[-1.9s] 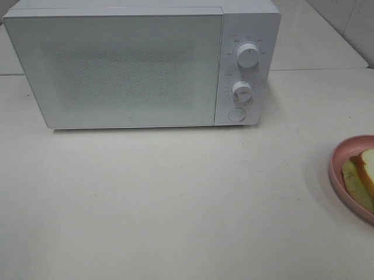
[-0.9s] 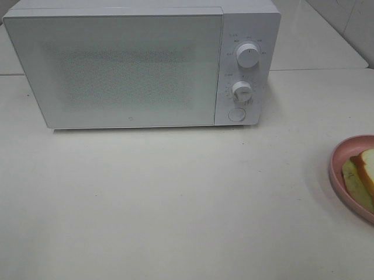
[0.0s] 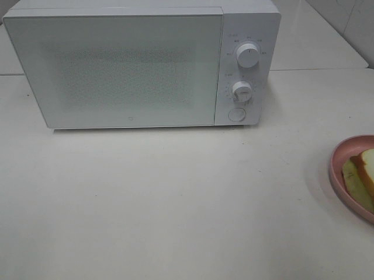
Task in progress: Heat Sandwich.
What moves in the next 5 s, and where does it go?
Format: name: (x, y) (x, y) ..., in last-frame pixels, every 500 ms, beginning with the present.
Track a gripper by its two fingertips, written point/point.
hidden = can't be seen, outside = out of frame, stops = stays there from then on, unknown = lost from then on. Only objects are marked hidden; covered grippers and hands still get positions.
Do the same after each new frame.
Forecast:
black robot gripper: outside (359, 80)/(365, 77) (333, 83)/(338, 77) (292, 99)/(297, 93) (260, 115)/(265, 112) (253, 118)/(258, 116) (254, 114)/(259, 113) (262, 130)/(264, 126) (264, 145)/(264, 140) (254, 132)/(254, 127) (246, 124)/(246, 120)

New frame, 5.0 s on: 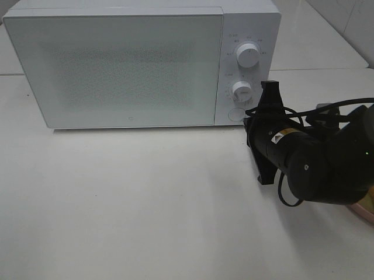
white microwave door: (122, 71) (122, 71) (122, 71) (122, 71) (122, 71) (115, 85) (96, 107) (70, 128) (57, 139) stops
black robot gripper: (246, 124)/(246, 120) (240, 119)/(240, 116) (239, 117)/(239, 114) (236, 116)/(236, 112) (235, 116)/(235, 112) (234, 116)/(234, 112) (235, 115)/(235, 112) (235, 115)/(235, 111) (236, 115)/(236, 111) (234, 127)/(235, 123) (237, 143)/(240, 140)

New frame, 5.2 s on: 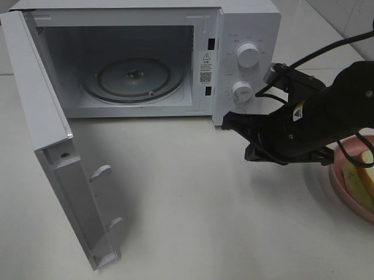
black robot gripper: (247, 157)/(251, 156) (269, 191)/(282, 187) (280, 191)/(336, 175) (314, 177)/(372, 169) (312, 192)/(367, 183) (303, 194)/(352, 183) (302, 200)/(346, 188) (318, 197)/(342, 189) (333, 197)/(340, 191) (340, 202)/(346, 195) (344, 206)/(351, 198)

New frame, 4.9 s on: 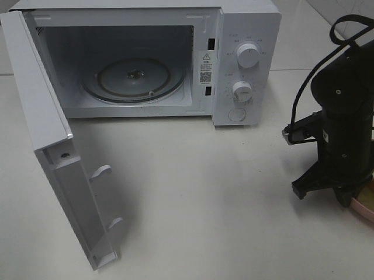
pink plate: (368, 177) (367, 176) (366, 172) (360, 171) (346, 166) (317, 162) (288, 157) (258, 153) (229, 149) (208, 145) (195, 137)
sandwich: (370, 177) (370, 176) (369, 172) hidden (352, 162) (322, 155) (293, 149) (265, 146) (238, 142) (218, 137) (206, 130)
black robot gripper: (345, 206)/(351, 198) (340, 205)/(348, 197) (349, 210)/(356, 202) (347, 214)/(353, 206) (338, 213)/(342, 205) (322, 208)/(325, 198) (305, 200)/(308, 190) (288, 190)/(291, 180) (271, 181)/(275, 171) (256, 173)/(260, 163) (242, 164)/(246, 154)

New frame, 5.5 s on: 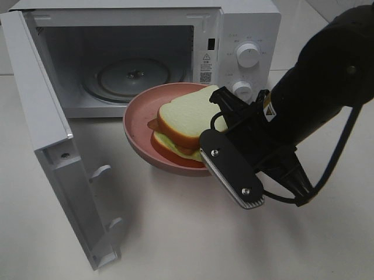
pink plate: (182, 129) (162, 117) (146, 106) (134, 99) (129, 91) (124, 82) (125, 78) (128, 75) stops
sandwich: (193, 123) (174, 111) (157, 101) (145, 94) (139, 86) (134, 78) (135, 74) (139, 72) stops
black robot gripper: (229, 154)/(233, 145) (206, 140)/(210, 131) (185, 127)/(189, 118) (171, 117)/(175, 110) (161, 109)/(164, 102) (153, 101)/(155, 94) (148, 97)/(151, 90) (148, 96)/(149, 89) (147, 103)/(149, 88) (150, 114)/(152, 89) (159, 122)/(161, 94)

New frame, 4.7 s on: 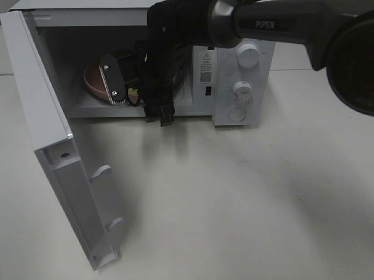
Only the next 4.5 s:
black robot gripper: (152, 118)/(154, 90) (164, 125)/(166, 96) (176, 132)/(178, 103) (199, 146)/(200, 117) (229, 165)/(228, 137) (254, 180)/(251, 153) outside outside outside outside

